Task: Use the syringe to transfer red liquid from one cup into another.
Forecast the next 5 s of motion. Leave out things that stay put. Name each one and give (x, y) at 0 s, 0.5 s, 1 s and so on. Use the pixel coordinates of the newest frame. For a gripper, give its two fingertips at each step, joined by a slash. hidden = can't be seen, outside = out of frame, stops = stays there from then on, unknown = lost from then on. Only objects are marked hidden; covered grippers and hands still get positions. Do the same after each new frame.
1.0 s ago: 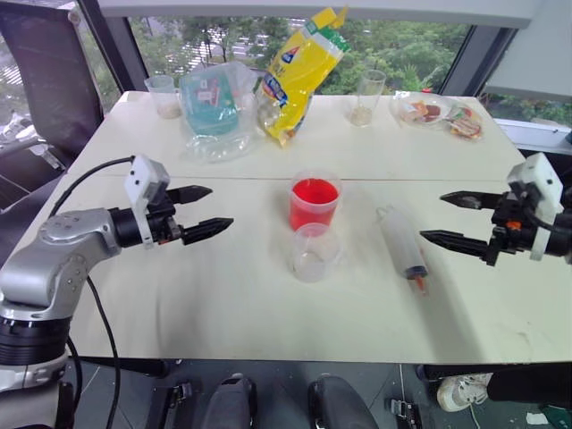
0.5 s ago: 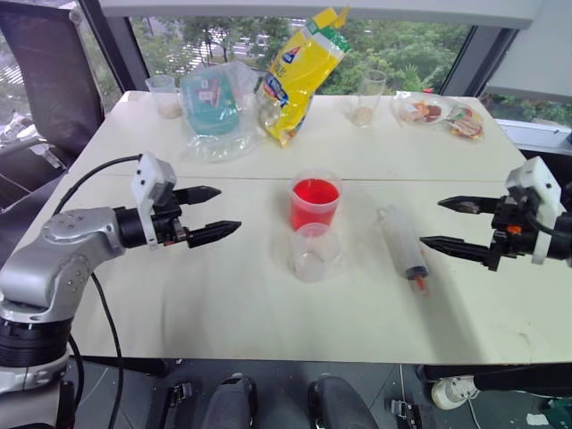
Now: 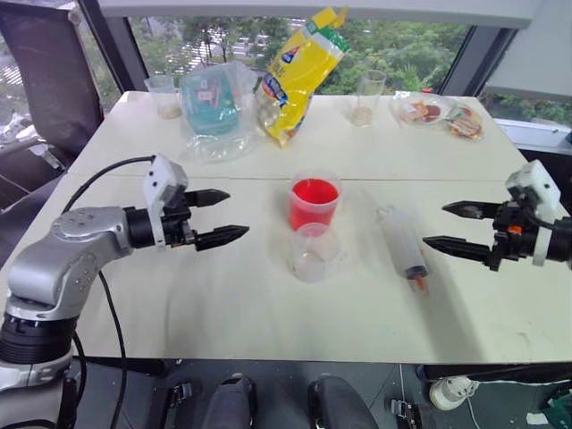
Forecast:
large clear syringe: (403, 246) (403, 246) (403, 246) (405, 244) (369, 117) (333, 112) (313, 162) (309, 168) (310, 169) (317, 164) (318, 159)
left gripper: (231, 195)/(249, 228) (251, 195)/(269, 229) (251, 199)/(270, 233) (248, 200)/(267, 234) (227, 170)/(249, 203) (240, 146)/(260, 180) (273, 129)/(289, 165) (311, 128)/(324, 163) (327, 129)/(333, 139) (329, 119)/(336, 125) (332, 111)/(338, 117)
right gripper: (442, 208)/(422, 240) (422, 212)/(401, 218) (407, 228)/(383, 238) (406, 226)/(383, 236) (376, 107)/(349, 112) (345, 94)/(316, 100) (322, 147)/(297, 156) (318, 153)/(294, 164) (319, 154)/(293, 164) (326, 150)/(300, 159) (327, 147)/(301, 156)

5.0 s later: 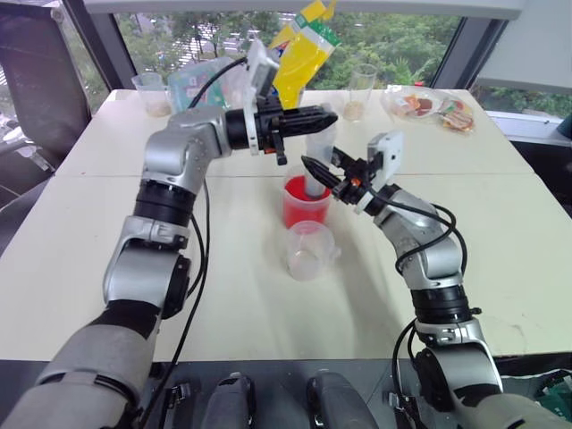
large clear syringe: (318, 159) (319, 155) (313, 148) (313, 135) (322, 171) (321, 188) (319, 189) (318, 189) (312, 198) (310, 202) (328, 159)
left gripper: (332, 111)/(338, 117) (333, 102)/(339, 108) (301, 113)/(312, 135) (279, 115)/(294, 143) (287, 106)/(302, 133) (307, 99)/(320, 127) (331, 114)/(336, 133) (334, 126)/(337, 131) (325, 139)/(328, 145) (322, 132)/(327, 155) (270, 137)/(285, 167)
right gripper: (327, 147)/(301, 156) (327, 147)/(301, 156) (322, 141)/(296, 154) (322, 129)/(293, 140) (331, 163)/(302, 175) (330, 182)/(301, 194) (327, 183)/(299, 195) (326, 181)/(298, 194) (321, 184)/(292, 198) (320, 186)/(291, 200) (338, 148)/(308, 158)

